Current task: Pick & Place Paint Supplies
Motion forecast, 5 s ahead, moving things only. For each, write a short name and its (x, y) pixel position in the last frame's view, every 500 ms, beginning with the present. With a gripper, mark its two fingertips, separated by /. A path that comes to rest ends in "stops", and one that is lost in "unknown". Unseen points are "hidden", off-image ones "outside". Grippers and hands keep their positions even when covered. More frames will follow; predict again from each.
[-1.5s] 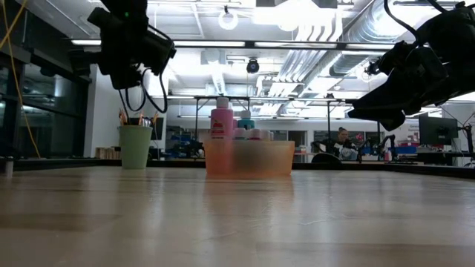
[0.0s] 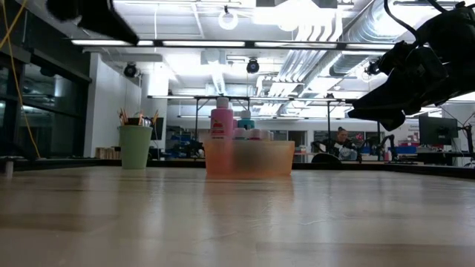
robot's left gripper: (140, 35)/(140, 37) (146, 62)/(140, 56) (160, 75)/(155, 68) (154, 67)/(149, 59) (147, 58)/(143, 54) (139, 43)/(137, 41) (131, 48)/(128, 46) (129, 64)/(127, 62) (125, 84)/(124, 83) stops
robot's right gripper: (352, 107)/(349, 115) (352, 107)/(349, 115) (354, 101)/(350, 110) (364, 44)/(358, 56) (376, 21)/(368, 34) (381, 16)/(371, 30) (380, 19)/(370, 33) (375, 59)/(367, 71) (375, 66)/(367, 77) stops

